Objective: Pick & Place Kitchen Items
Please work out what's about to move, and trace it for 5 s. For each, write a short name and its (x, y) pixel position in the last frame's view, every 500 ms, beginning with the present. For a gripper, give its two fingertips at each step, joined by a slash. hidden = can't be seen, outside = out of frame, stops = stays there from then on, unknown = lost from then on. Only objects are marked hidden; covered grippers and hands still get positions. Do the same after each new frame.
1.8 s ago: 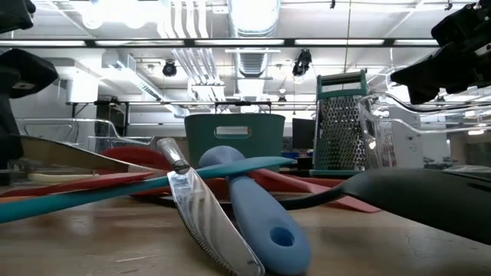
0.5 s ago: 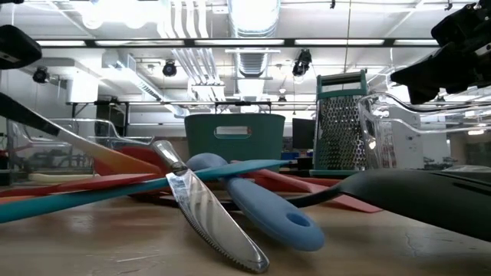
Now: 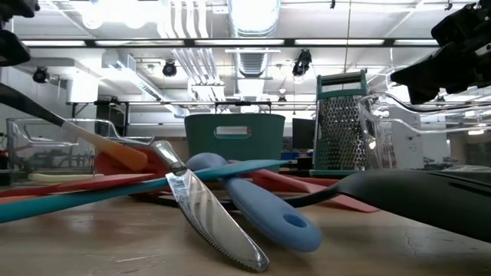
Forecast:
silver butter knife: (68, 126) (65, 98) (95, 67) (105, 93) (108, 110) (100, 140) (84, 176) stops
robot's left gripper: outside outside (42, 49)/(42, 49) (59, 85)/(59, 85) (75, 106)/(75, 106) (71, 115)/(73, 115) (88, 95)/(94, 95) (143, 25)/(130, 17) (163, 50)/(144, 45) (182, 91)/(165, 91) (190, 116)/(162, 127)

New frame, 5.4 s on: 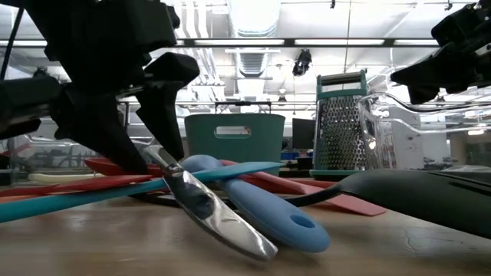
serrated silver table knife: (206, 205) (226, 190) (245, 175) (196, 94) (123, 67) (93, 118) (86, 175) (83, 178) stops
red silicone spatula: (73, 186) (79, 186) (86, 186) stops
teal silicone spatula: (128, 189) (143, 190) (159, 190) (163, 189) stops
light blue silicone spoon: (255, 202) (278, 193) (301, 183) (299, 177) stops
black slotted turner: (357, 192) (338, 192) (318, 193) stops
robot's left gripper: (191, 137)/(163, 153) (183, 141)/(167, 151) (167, 149)/(163, 151) (133, 86)/(129, 87) (86, 71)/(87, 71) (73, 109)/(75, 111) (78, 112)/(80, 113) (118, 101)/(119, 102) (142, 69)/(142, 68) (130, 68)/(129, 67) (84, 16)/(83, 15)

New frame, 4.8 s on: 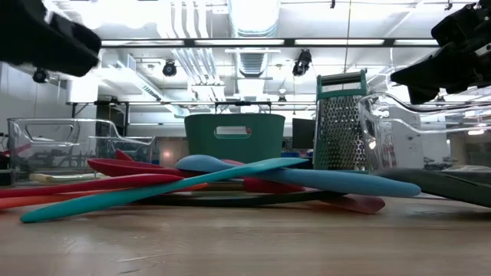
robot's left gripper: (102, 42)/(98, 40) (63, 4)/(62, 3) (35, 16)/(31, 14) (28, 30)/(24, 29) outside (66, 34)/(66, 33) (65, 41)/(62, 40) stops
robot's right gripper: (390, 79)/(390, 79) (390, 79)/(390, 79) (391, 79)/(391, 79) (391, 79)/(391, 79) (390, 79)/(390, 79) (390, 79)/(390, 79) (390, 79)/(390, 79) (390, 78)/(390, 78) (388, 28)/(388, 28) outside outside

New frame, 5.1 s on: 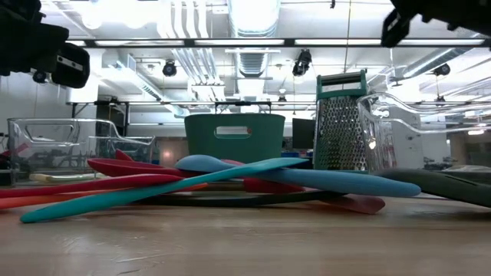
red silicone spatula: (84, 186) (84, 186) (84, 186) (84, 186) (84, 186) (84, 186) (84, 186) (84, 185) (84, 182) (96, 135) (160, 63)
robot's right gripper: outside outside (267, 3)/(267, 20) (222, 53)/(223, 62) (199, 121)/(199, 120) (147, 153)/(158, 145) (123, 178)/(141, 165) (132, 187)/(143, 175) (140, 179)/(141, 178) (139, 129)/(140, 128) (216, 51)/(217, 51)

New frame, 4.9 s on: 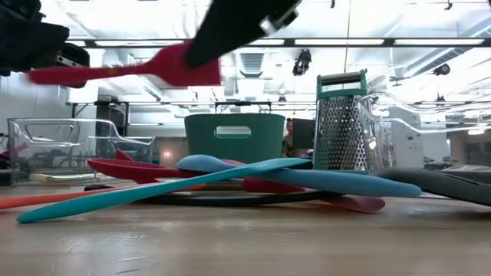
red silicone spatula: (134, 70) (262, 38) (392, 24) (459, 70) (471, 118) (472, 136) stops
robot's right gripper: (193, 62)/(193, 62) (318, 22)/(318, 22) outside outside outside outside (380, 47)/(378, 48) (237, 51)/(239, 51) (210, 137)/(215, 121) (206, 167)/(209, 151) (213, 200)/(215, 177)

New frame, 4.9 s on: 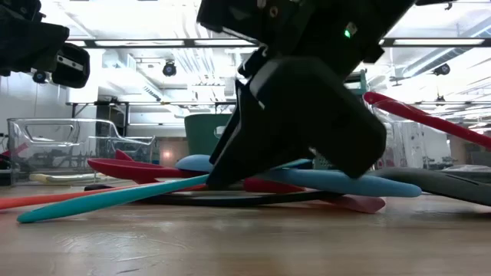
teal silicone spatula: (163, 189) (163, 189) (188, 175) (186, 146) (192, 111) (234, 56) (287, 17) (324, 8) (361, 0) (379, 4) (386, 22)
light blue silicone spoon: (299, 177) (302, 180) (318, 183) stops
robot's right gripper: (210, 186)/(213, 166) (212, 200)/(214, 184) (212, 187)/(213, 185) (204, 153)/(204, 152) (211, 132)/(211, 131) (245, 66)/(245, 66) (301, 37)/(301, 36) (344, 29)/(344, 28) (374, 14)/(374, 13) (383, 13)/(384, 13) (364, 51)/(365, 50)

